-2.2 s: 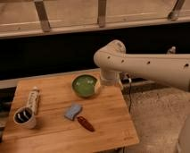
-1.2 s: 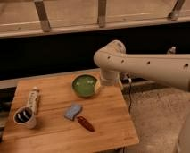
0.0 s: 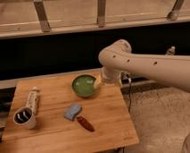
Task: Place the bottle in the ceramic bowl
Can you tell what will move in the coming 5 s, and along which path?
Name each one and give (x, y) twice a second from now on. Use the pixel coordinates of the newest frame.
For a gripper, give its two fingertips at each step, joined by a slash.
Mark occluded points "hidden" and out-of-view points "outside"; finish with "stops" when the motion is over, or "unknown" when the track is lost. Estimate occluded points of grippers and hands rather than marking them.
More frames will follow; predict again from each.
robot's right gripper: (97, 88)/(118, 86) (78, 84)/(99, 80) (78, 83)/(100, 80) (77, 82)/(98, 78) (59, 76)/(80, 73) (42, 78)/(64, 73) (42, 78)/(64, 73) (35, 83)/(57, 76) (20, 91)/(41, 82) (21, 92)/(42, 82) (22, 100)/(41, 91)

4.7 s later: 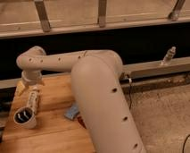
white plastic bottle: (33, 101) (33, 101) (33, 101) (33, 101) (32, 100) (31, 100) (30, 96) (34, 86) (49, 83) (57, 82) (64, 83)
robot's right gripper: (20, 95)/(41, 85) (21, 103)/(40, 93) (15, 108)/(35, 99) (16, 111)/(36, 102) (24, 109)/(33, 105) (28, 107)/(30, 107) (28, 105)/(29, 104) (30, 93)/(31, 92) (48, 88)/(49, 88) (57, 88)/(58, 88) (58, 88)/(59, 87)

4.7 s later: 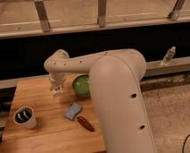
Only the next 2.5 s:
white plastic bottle: (58, 82) (69, 83) (80, 83) (85, 84) stops
robot's right gripper: (57, 88)/(58, 88) (63, 86)/(65, 86) (79, 86)/(80, 86) (85, 88)/(86, 88) (82, 85)/(85, 86) (76, 84)/(90, 87)

